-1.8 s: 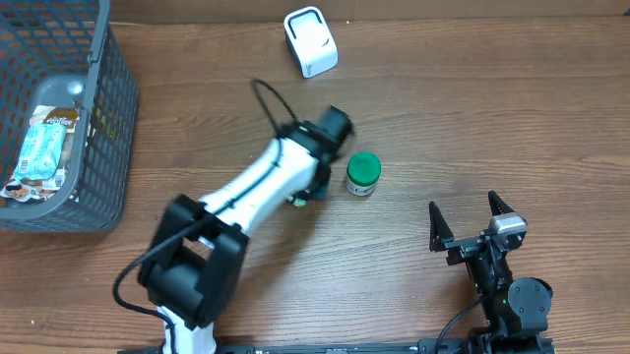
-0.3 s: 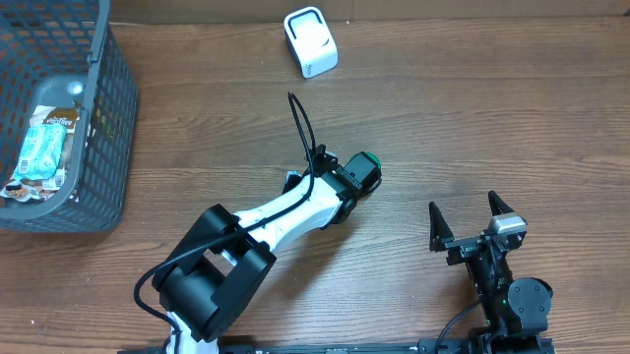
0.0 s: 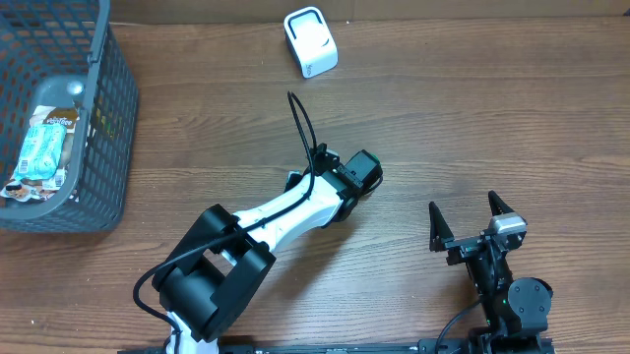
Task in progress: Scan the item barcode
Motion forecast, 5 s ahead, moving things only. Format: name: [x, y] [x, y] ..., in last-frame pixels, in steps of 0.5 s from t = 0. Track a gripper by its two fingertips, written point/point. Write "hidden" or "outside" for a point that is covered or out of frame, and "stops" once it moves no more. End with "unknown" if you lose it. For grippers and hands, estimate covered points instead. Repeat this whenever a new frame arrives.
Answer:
small teal box: [293, 192] [295, 193] [297, 194] [299, 194] [302, 194] [312, 194] [324, 195] [330, 196] stops
robot's left gripper: [287, 191]/[301, 195] [290, 189]/[304, 194] [279, 179]/[311, 186] [289, 198]/[304, 200] [293, 195]/[308, 198] [298, 196]/[309, 197] [317, 195]/[325, 195] [323, 196]/[333, 196] [323, 197]/[332, 197] [319, 198]/[335, 197] [311, 194]/[332, 193]

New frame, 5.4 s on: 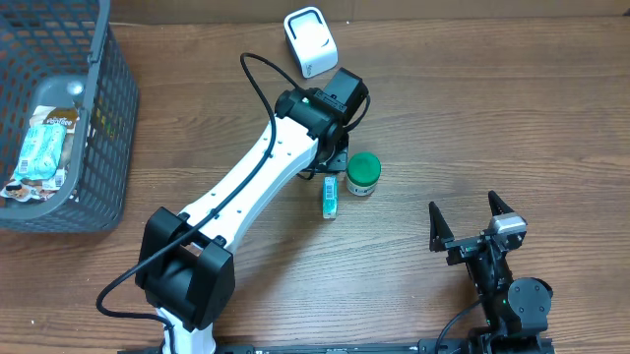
yellow bottle with silver cap: [90, 111] [90, 111] [90, 111] [90, 111] hidden [90, 111] [90, 111] [90, 111] [90, 111] [90, 111] [69, 91]
robot's left gripper: [309, 162]/[325, 163] [284, 165]/[292, 166] [277, 170]/[277, 170] [273, 146]/[273, 146] [159, 43]/[163, 43] [45, 30]/[60, 27] [10, 71]/[41, 59] [48, 93]/[89, 80] [76, 105]/[102, 95] [83, 103]/[95, 99] [51, 84]/[64, 78]

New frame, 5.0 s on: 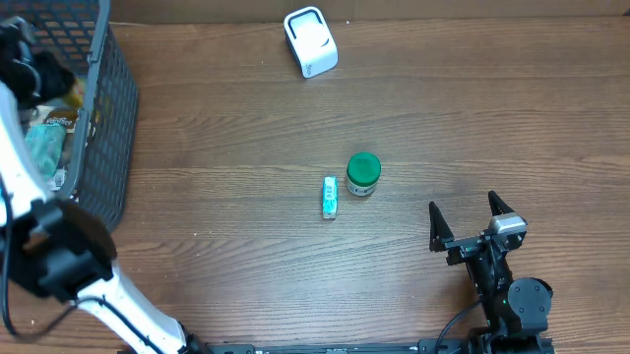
yellow bottle with silver cap: [69, 91] [10, 27] [59, 43] [172, 76] [254, 117] [296, 137] [304, 135] [305, 131] [350, 105] [395, 118] hidden
robot's left gripper: [51, 84]/[64, 78] outside [11, 48]/[26, 39] [141, 75]/[156, 72] [235, 105]/[249, 105] [289, 120]/[303, 122] [288, 118]/[302, 120] [298, 104]/[311, 104] [340, 93]/[353, 93] [389, 115]/[402, 117] [408, 146]/[422, 150]

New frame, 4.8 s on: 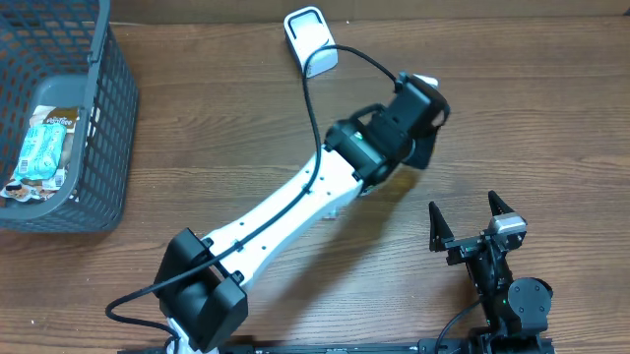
robot's left gripper: [407, 133]/[421, 136] [401, 170]/[414, 174] [400, 176]/[412, 181] [385, 171]/[426, 186] [393, 138]/[443, 155] [313, 103]/[366, 112] [184, 45]/[246, 41] [47, 48]/[114, 27] outside/[40, 77] [2, 167]/[55, 143] [24, 176]/[75, 162]

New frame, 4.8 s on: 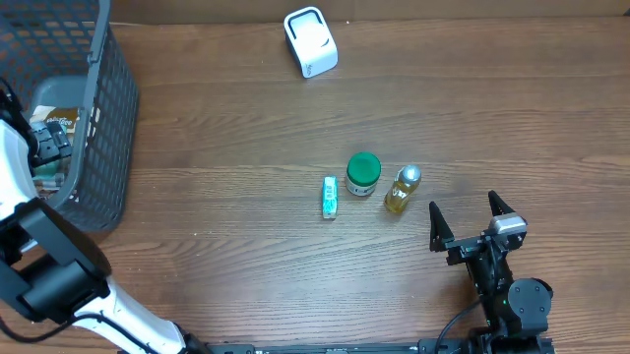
beige and brown snack pouch: [44, 154] [45, 154] [46, 153] [43, 138] [21, 86] [83, 67] [195, 120] [253, 169] [269, 188] [264, 193] [262, 195]
light teal flat packet: [40, 151] hidden hidden [24, 116] hidden [102, 61] [173, 112] [237, 162] [255, 181] [257, 186] [258, 189]
robot's left gripper: [9, 171]/[62, 152] [27, 175]/[78, 164] [42, 176]/[74, 168] [52, 169]/[67, 164] outside/[5, 94] [80, 95]/[98, 87] [203, 150]/[218, 145] [248, 195]/[261, 192] [254, 206]/[270, 203] [238, 213]/[283, 205] [240, 173]/[289, 166]

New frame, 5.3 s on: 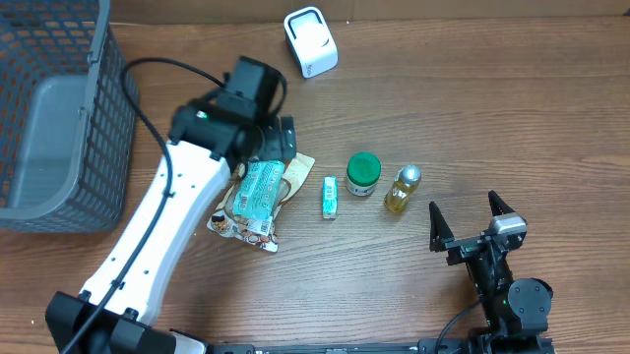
robot's left gripper: [225, 146]/[278, 138] [167, 147]/[219, 129] stops
robot's right gripper: [436, 204]/[488, 193] [436, 204]/[488, 193] [436, 204]/[488, 193] [436, 204]/[488, 193] [436, 204]/[488, 193] [436, 204]/[488, 192] [444, 200]/[504, 181] [474, 194]/[540, 185] [463, 190]/[521, 182] [465, 191]/[520, 183] [487, 187]/[549, 180]

